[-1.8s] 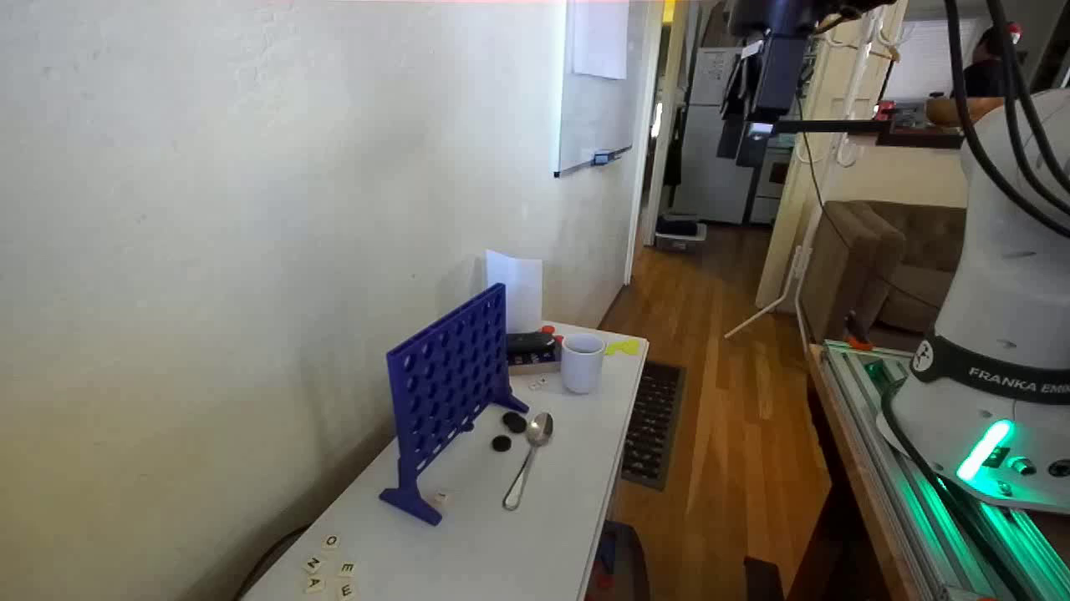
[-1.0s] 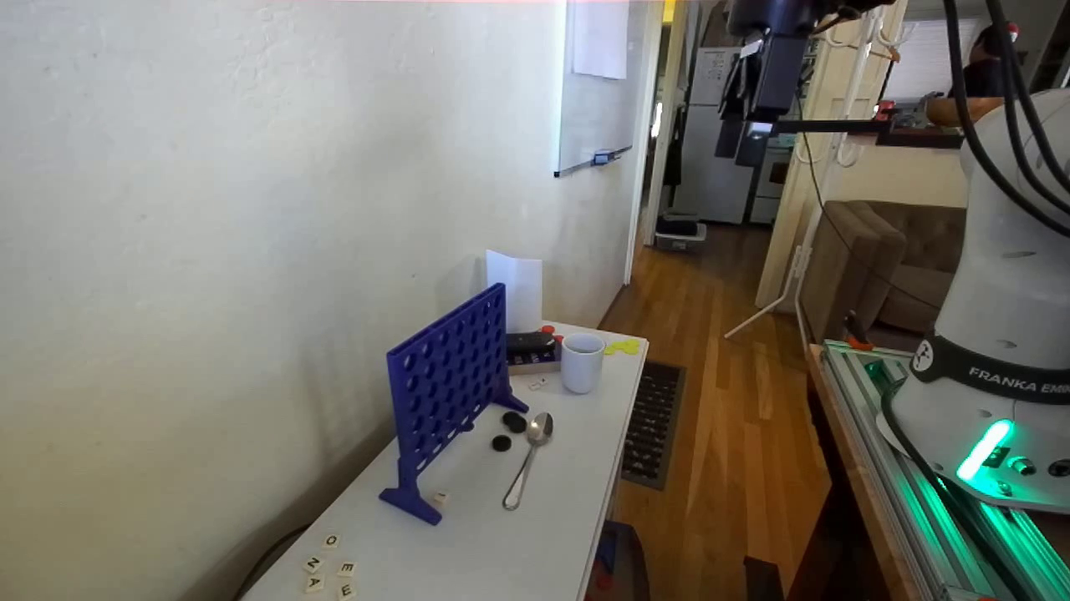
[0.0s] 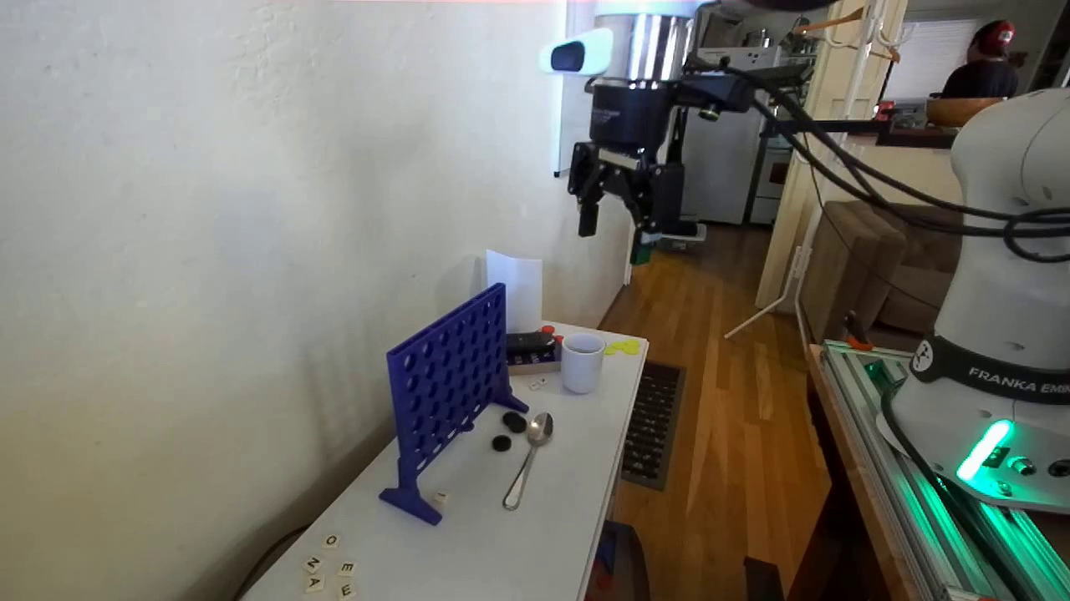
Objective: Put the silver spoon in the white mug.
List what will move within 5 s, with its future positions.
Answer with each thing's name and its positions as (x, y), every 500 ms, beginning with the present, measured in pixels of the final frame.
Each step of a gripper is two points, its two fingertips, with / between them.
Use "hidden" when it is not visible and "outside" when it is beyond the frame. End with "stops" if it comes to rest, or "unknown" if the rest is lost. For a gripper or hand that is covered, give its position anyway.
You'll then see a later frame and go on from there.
gripper: (586, 235)/(633, 261) (544, 301)/(600, 321) (536, 324)/(594, 340) (527, 334)/(581, 356) (535, 379)/(585, 403) (536, 422)/(586, 444) (511, 436)/(557, 462) (506, 449)/(547, 474) (511, 458)/(546, 479) (519, 467)/(544, 481) (521, 468)/(539, 477)

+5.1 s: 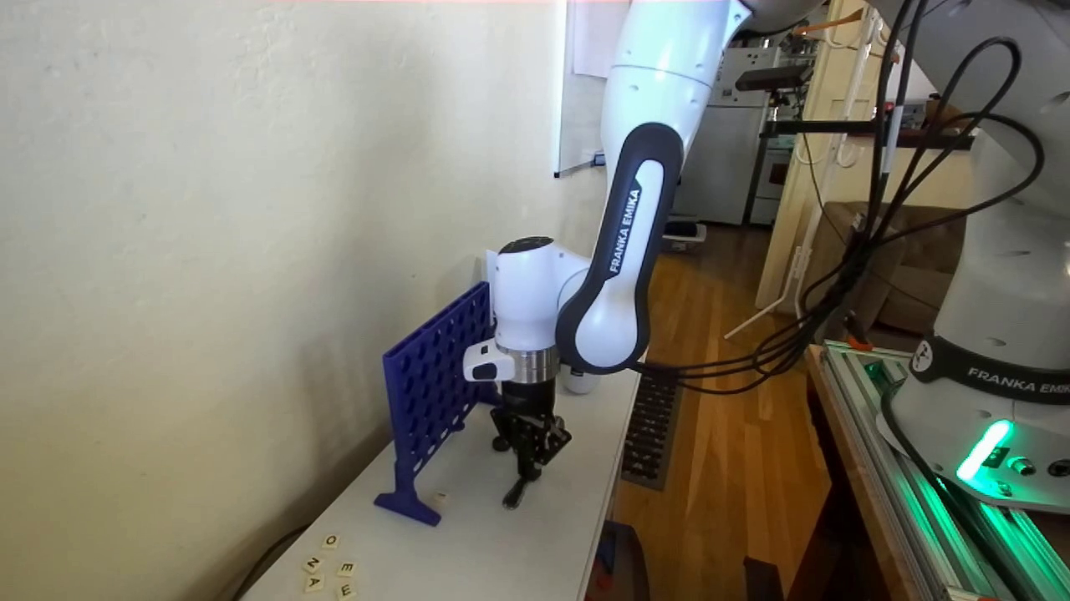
silver spoon: (535, 461) (546, 461) (541, 425) (535, 387) (535, 365) (537, 347) (540, 330) (546, 312) (550, 311) (552, 319) (554, 327)
gripper: (524, 470)/(535, 475) (533, 472)/(540, 475) (542, 444)/(550, 448) (523, 392)/(530, 395) (529, 363)/(536, 365) (536, 354)/(542, 357) (525, 327)/(531, 330) (537, 301)/(542, 303) (540, 293)/(544, 295) (549, 307)/(552, 309) (548, 318)/(552, 320)

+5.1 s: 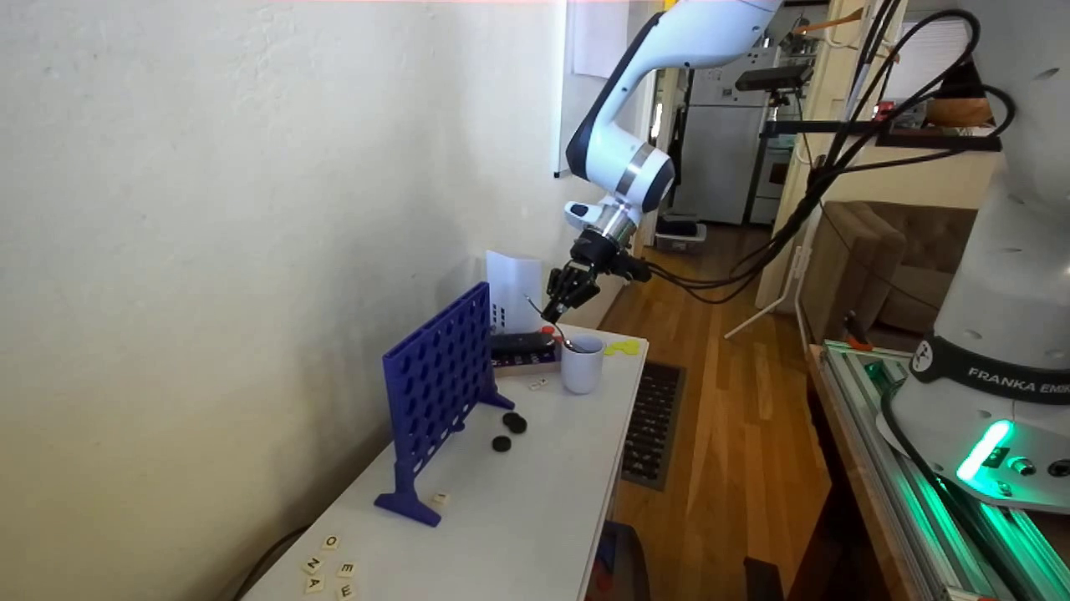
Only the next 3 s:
silver spoon: (555, 329) (561, 337) (565, 342) stops
gripper: (549, 321)/(552, 322) (553, 330)/(557, 332) (559, 334)/(563, 335) (559, 342)/(562, 343) (555, 340)/(566, 344) (557, 328)/(573, 339) (589, 295)/(594, 316)

